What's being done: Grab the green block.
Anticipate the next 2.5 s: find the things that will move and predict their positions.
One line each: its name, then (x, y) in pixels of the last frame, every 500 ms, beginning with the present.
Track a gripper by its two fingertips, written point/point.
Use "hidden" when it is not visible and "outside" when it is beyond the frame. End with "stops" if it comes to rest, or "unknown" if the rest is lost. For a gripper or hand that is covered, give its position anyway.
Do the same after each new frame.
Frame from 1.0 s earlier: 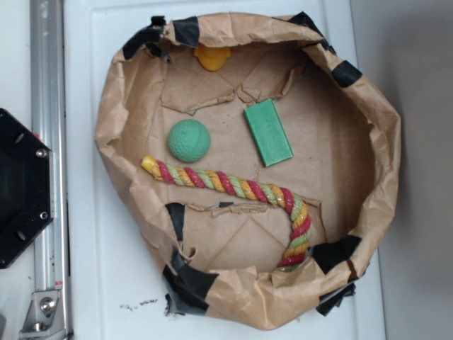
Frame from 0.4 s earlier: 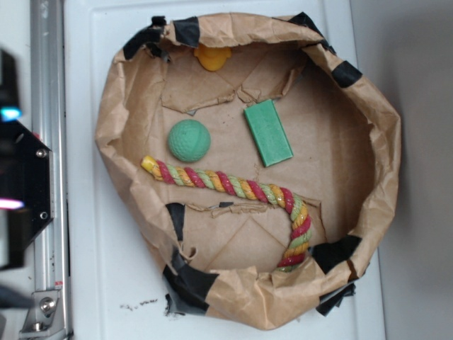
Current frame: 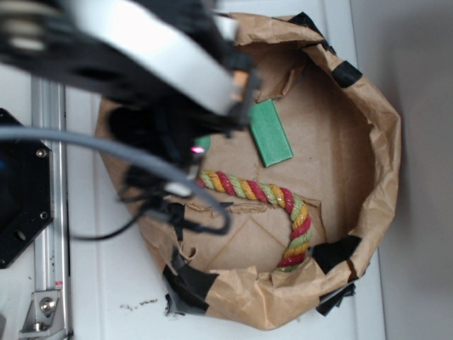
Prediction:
green rectangular block: (268, 132) hidden hidden hidden hidden (260, 108)
green dimpled ball: (189, 140) (189, 140) (191, 138) (193, 136) (197, 136) (203, 140)
black robot gripper: (170, 156)/(177, 106) (228, 157)/(245, 110) (245, 151)/(262, 111) (252, 144)/(265, 112) (256, 135)/(268, 105) (255, 126)/(268, 90)

